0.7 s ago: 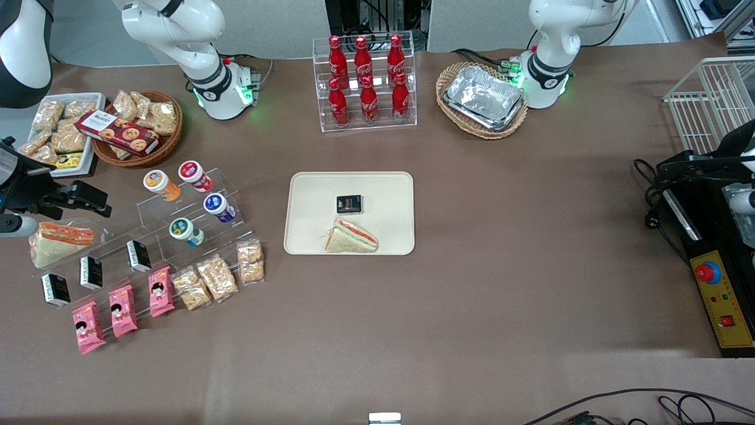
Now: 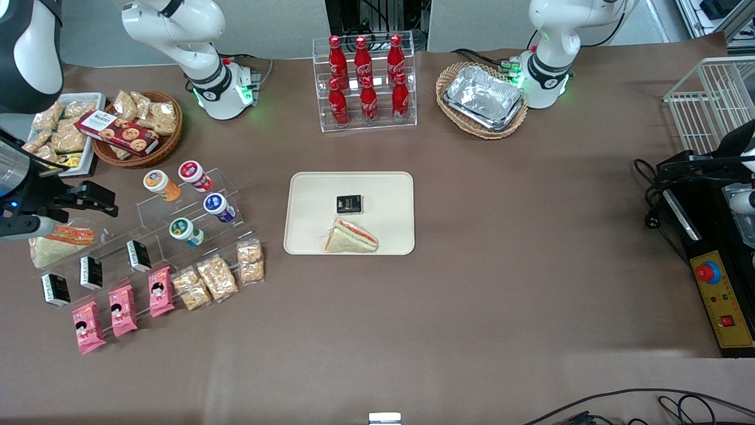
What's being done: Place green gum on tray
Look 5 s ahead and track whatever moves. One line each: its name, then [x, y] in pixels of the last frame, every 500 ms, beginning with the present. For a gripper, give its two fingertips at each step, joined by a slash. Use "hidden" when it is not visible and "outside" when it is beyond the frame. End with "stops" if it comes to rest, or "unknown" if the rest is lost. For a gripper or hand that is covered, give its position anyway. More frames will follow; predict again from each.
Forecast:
green gum bottle: [186, 231] [186, 231] [186, 231] [186, 231] [186, 231] [181, 231] [175, 231] [168, 231] [149, 206] [171, 181] [220, 185]
gripper: [71, 218]/[116, 213] [99, 228]/[140, 221] [131, 234]/[168, 228] [151, 235]/[185, 230] [160, 235]/[193, 230] [164, 234]/[196, 229] [172, 234]/[193, 231] [159, 234]/[181, 231] [132, 211]/[157, 206] [140, 176]/[167, 173] [213, 178]/[237, 180]

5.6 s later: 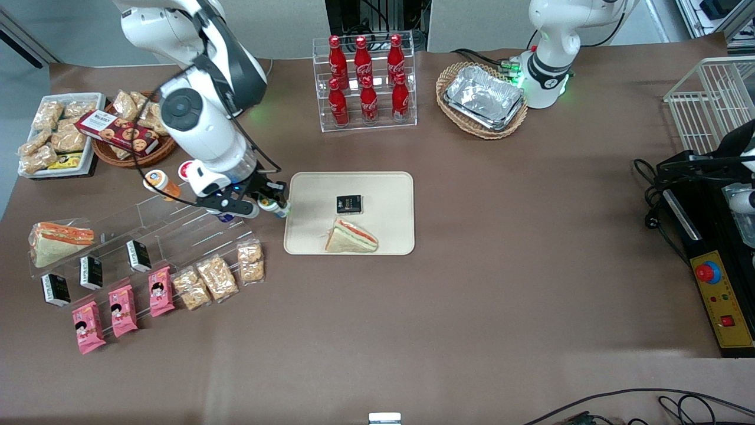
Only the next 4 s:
green gum bottle: [274, 204] [295, 201] [300, 199] stops
gripper: [263, 201]/[284, 205] [284, 197]/[302, 201] [288, 195]/[305, 198] [293, 194]/[310, 198] [289, 192]/[314, 198] [290, 193]/[316, 199] [279, 184]/[309, 192] [250, 161]/[287, 168] [149, 188]/[194, 184]

